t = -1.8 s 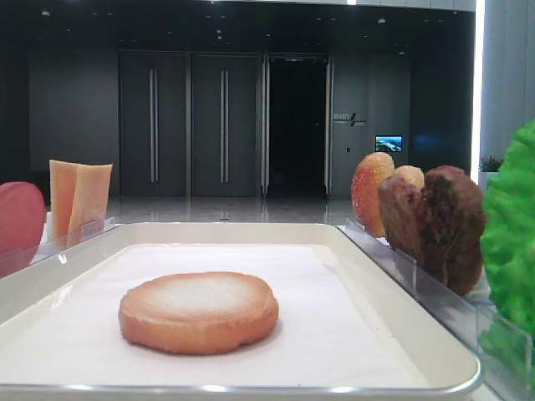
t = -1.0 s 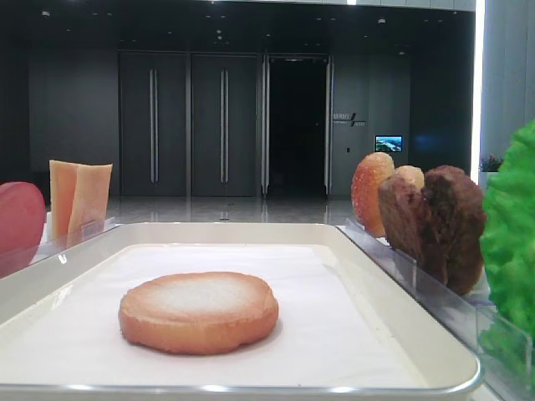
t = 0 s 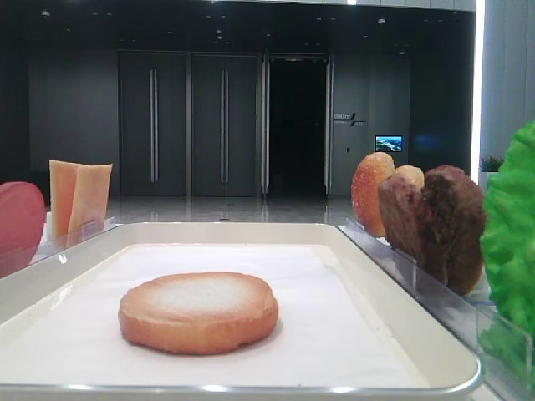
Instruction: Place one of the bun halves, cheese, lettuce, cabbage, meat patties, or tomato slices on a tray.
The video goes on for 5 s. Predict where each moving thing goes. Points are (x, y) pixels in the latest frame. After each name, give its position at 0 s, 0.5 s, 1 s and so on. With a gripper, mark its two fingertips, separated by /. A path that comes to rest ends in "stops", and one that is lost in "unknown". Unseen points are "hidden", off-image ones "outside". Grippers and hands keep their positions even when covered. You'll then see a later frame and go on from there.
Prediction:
green lettuce leaf: (530, 238) (530, 238) (530, 238) (530, 238) (530, 238) (530, 238) (530, 239) (531, 239) (528, 192) (504, 114) (368, 32)

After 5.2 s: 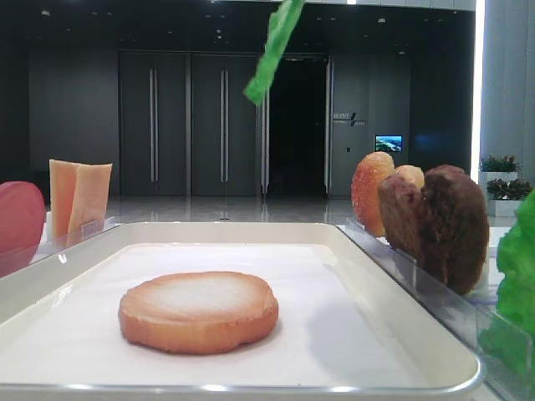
green lettuce leaf: (287, 13) (140, 94) (79, 164) (132, 197) (127, 204) (140, 229) (158, 244) (163, 252) (164, 267) (182, 285) (184, 292)
robot's right gripper: outside (155, 31)/(165, 39) (117, 104)/(126, 112) (158, 139)/(166, 146) (154, 141)/(162, 148) (161, 168)/(169, 174) (185, 184)/(193, 189) (196, 191)/(204, 196) (195, 204)/(216, 215) (207, 214)/(264, 237) (247, 170)/(307, 188)

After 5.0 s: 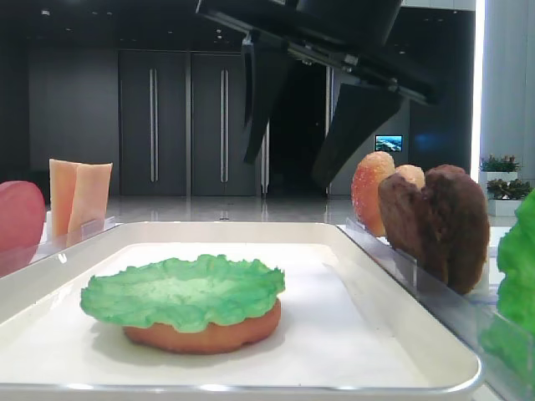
robot's right gripper: (249, 162)/(309, 180) (326, 119)/(385, 130) (448, 122)/(506, 127) outside outside outside outside stops

